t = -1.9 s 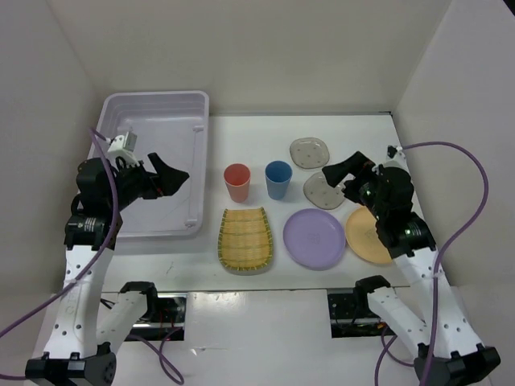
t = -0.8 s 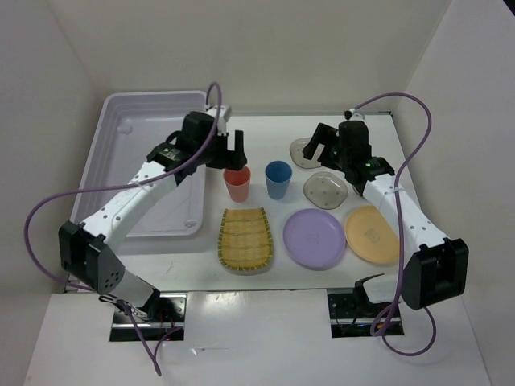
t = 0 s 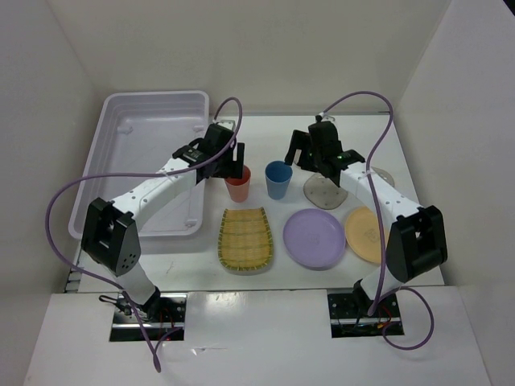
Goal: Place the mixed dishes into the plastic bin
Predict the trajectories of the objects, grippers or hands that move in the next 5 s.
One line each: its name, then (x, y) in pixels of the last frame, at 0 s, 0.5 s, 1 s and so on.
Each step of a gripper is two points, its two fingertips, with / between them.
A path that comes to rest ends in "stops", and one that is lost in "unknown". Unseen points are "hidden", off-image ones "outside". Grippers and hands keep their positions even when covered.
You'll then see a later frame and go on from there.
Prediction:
red cup: (237, 182) (237, 182) (239, 183) (229, 163) (169, 99) (132, 113) (131, 125) (126, 128) stops
robot's left gripper: (216, 170)/(239, 172) (215, 173)/(236, 174) (225, 178)/(229, 178) (220, 155)/(220, 155) (154, 102)/(154, 102) (119, 116)/(119, 116) (120, 129)/(120, 129) (112, 130)/(112, 130) (104, 134)/(120, 125) (89, 101)/(115, 89) (212, 118)/(234, 120)
robot's right gripper: (287, 158)/(310, 164) (286, 159)/(310, 165) (287, 159)/(311, 165) (288, 154)/(312, 160) (282, 144)/(306, 147) (283, 146)/(307, 150) (271, 155)/(295, 156) (271, 152)/(296, 152) (278, 151)/(303, 152) (286, 161)/(310, 162) (295, 162)/(316, 164)

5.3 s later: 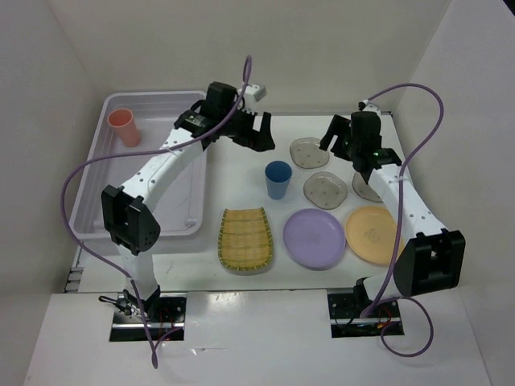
blue cup: (278, 179) (278, 179) (277, 179) (256, 154) (176, 81) (132, 90) (116, 98) (116, 101) (118, 112) (121, 121) (121, 121)
robot's left gripper: (253, 138)/(273, 146) (255, 163)/(276, 173) (254, 169)/(273, 177) (265, 162)/(265, 162) (160, 76)/(160, 76) (86, 84)/(86, 84) (98, 97)/(98, 97) (99, 100)/(99, 100) (92, 109)/(105, 103) (96, 98)/(122, 89) (198, 107)/(221, 110)
robot's right gripper: (321, 142)/(343, 150) (323, 146)/(345, 156) (328, 147)/(349, 156) (329, 147)/(350, 157) (325, 145)/(345, 154) (315, 152)/(335, 161) (315, 143)/(336, 153) (315, 144)/(336, 154) (316, 144)/(336, 154) (313, 137)/(334, 145) (326, 139)/(342, 148)

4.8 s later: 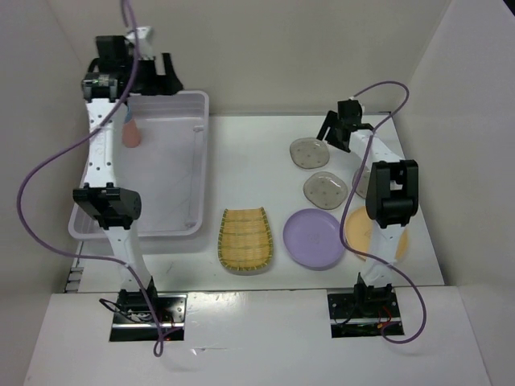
small clear plate: (309, 153) (309, 153) (309, 153) (306, 151) (293, 136) (287, 142) (273, 135) (201, 89) (182, 122) (175, 128) (177, 136)
robot's left gripper: (157, 86)/(182, 86) (227, 132)/(246, 134) (254, 134)/(271, 135) (259, 136)/(275, 137) (263, 150)/(279, 148) (270, 150)/(277, 148) (269, 145)/(269, 145) (187, 101)/(187, 101) (175, 139)/(175, 139) (172, 144)/(172, 144) (170, 157)/(175, 135)
robot's right gripper: (320, 138)/(338, 146) (322, 146)/(337, 154) (322, 157)/(329, 161) (322, 155)/(322, 155) (314, 138)/(314, 138) (306, 145)/(306, 145) (293, 144)/(304, 146) (304, 132)/(323, 136) (316, 155)/(335, 161) (326, 162)/(346, 170) (335, 174)/(352, 184)

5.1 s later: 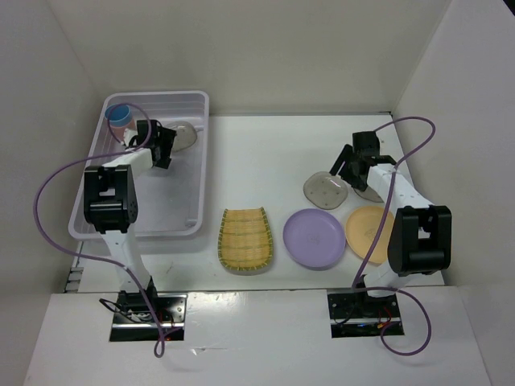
small clear plate: (325, 190) (325, 190) (325, 190) (318, 188) (306, 167) (291, 165) (279, 153) (237, 124) (182, 107) (176, 120) (176, 125)
robot's left gripper: (170, 157)/(175, 135) (176, 122)/(193, 106) (207, 112)/(224, 105) (243, 130)/(257, 127) (271, 164)/(283, 163) (272, 160)/(285, 159) (279, 163)/(279, 163) (218, 119)/(218, 119) (177, 128)/(177, 128) (172, 131)/(172, 131) (171, 133)/(171, 133)
robot's right gripper: (334, 174)/(352, 185) (335, 186)/(351, 197) (334, 198)/(345, 206) (335, 197)/(335, 197) (325, 171)/(325, 171) (310, 170)/(310, 170) (307, 165)/(308, 165) (335, 151)/(352, 162) (379, 170)/(394, 182) (380, 194)/(393, 205) (380, 202)/(389, 209)

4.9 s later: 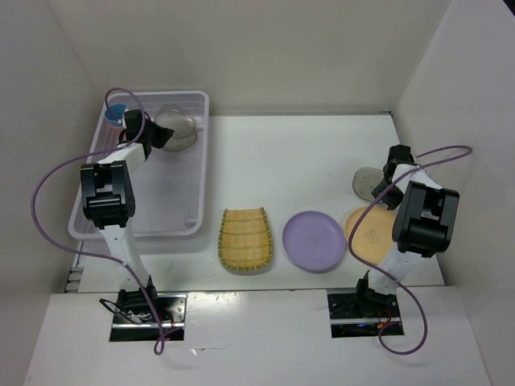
small clear plate: (175, 122) (176, 134) (177, 137) stops
small clear plate: (373, 184) (367, 189) (360, 180) (330, 153) (297, 145) (279, 145) (268, 149) (203, 122) (181, 127) (177, 133) (178, 140)
robot's left gripper: (171, 132)/(171, 132) (170, 138)/(173, 129) (171, 146)/(181, 126) (225, 100)/(240, 96) (265, 147)/(276, 145) (271, 149)/(277, 148) (262, 151)/(263, 150) (182, 120)/(183, 119) (175, 130)/(176, 128) (174, 150)/(178, 139) (169, 152)/(179, 131)
robot's right gripper: (380, 202)/(389, 209) (384, 202)/(385, 204) (382, 194)/(382, 194) (358, 152)/(358, 152) (321, 145)/(321, 145) (303, 144)/(303, 144) (299, 144)/(313, 149) (304, 169)/(321, 174) (294, 170)/(311, 175) (275, 187)/(292, 189) (274, 184)/(291, 185)

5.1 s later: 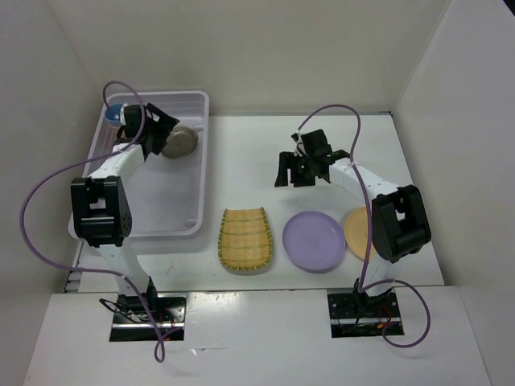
orange plate: (376, 236) (376, 236) (376, 236) (377, 234) (372, 215) (351, 172) (343, 157) (338, 153) (334, 152) (304, 138) (249, 112)
robot's left gripper: (166, 141)/(177, 121) (212, 126)/(227, 123) (238, 141)/(251, 141) (237, 137)/(250, 138) (239, 139)/(251, 142) (267, 149)/(279, 156) (300, 148)/(315, 159) (314, 152)/(331, 166) (310, 151)/(321, 156) (309, 155)/(313, 157) (227, 123)/(231, 122)
robot's right gripper: (276, 185)/(293, 185) (309, 189)/(331, 193) (353, 194)/(372, 206) (351, 211)/(360, 216) (356, 203)/(356, 203) (338, 149)/(338, 149) (339, 131)/(339, 131) (333, 126)/(333, 126) (326, 124)/(326, 124) (323, 121)/(327, 131) (338, 116)/(352, 131)

